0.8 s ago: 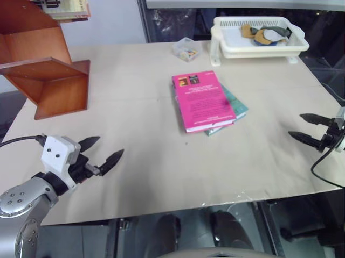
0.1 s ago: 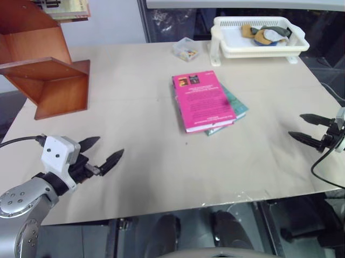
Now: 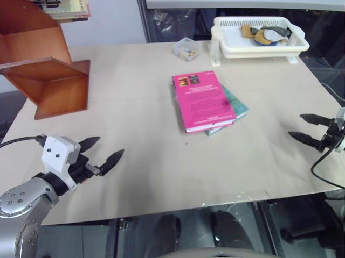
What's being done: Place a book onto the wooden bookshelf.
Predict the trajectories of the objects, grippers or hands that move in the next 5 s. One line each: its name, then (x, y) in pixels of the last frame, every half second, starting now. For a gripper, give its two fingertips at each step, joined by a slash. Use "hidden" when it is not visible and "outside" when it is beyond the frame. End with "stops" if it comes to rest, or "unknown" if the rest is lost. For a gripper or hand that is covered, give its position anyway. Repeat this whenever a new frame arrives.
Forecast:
pink hardcover book: (203, 101) (203, 101) (204, 100) (205, 100) (205, 100) (206, 100) (207, 99) (206, 97) (205, 94) (190, 72) (166, 49)
left gripper: (100, 137)/(124, 149) (100, 137)/(124, 149) (106, 131)/(129, 144) (111, 126)/(134, 139) (143, 116)/(160, 121) (170, 107)/(181, 105) (187, 102)/(192, 95) (187, 100)/(191, 93) (187, 98)/(190, 91) (174, 75)/(176, 73) (153, 48)/(157, 56)
right gripper: (299, 115)/(288, 132) (299, 115)/(288, 132) (277, 107)/(265, 121) (256, 99)/(241, 110) (258, 96)/(245, 109) (263, 102)/(255, 119) (265, 120)/(263, 142) (266, 120)/(264, 143) (268, 121)/(266, 145) (270, 111)/(270, 133) (274, 95)/(278, 116)

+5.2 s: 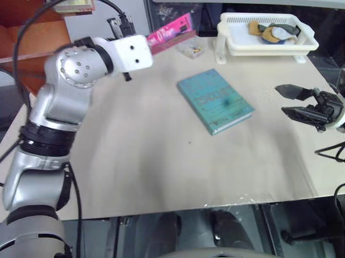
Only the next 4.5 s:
pink hardcover book: (156, 40) (117, 40) (79, 41) (52, 43) (48, 44) (45, 45) (42, 47) stops
left gripper: (144, 37)/(149, 49) (105, 34)/(108, 48) (65, 35)/(69, 49) (37, 36)/(40, 50) (35, 37)/(38, 52) (32, 38)/(35, 53) (29, 37)/(35, 56) (21, 31)/(35, 57) (13, 25)/(35, 58) (17, 30)/(45, 61)
right gripper: (275, 88)/(281, 109) (270, 83)/(276, 103) (265, 83)/(271, 102) (263, 83)/(269, 101) (264, 82)/(270, 100) (265, 82)/(271, 99) (266, 78)/(273, 96) (267, 76)/(275, 95) (268, 73)/(276, 93) (270, 74)/(279, 95)

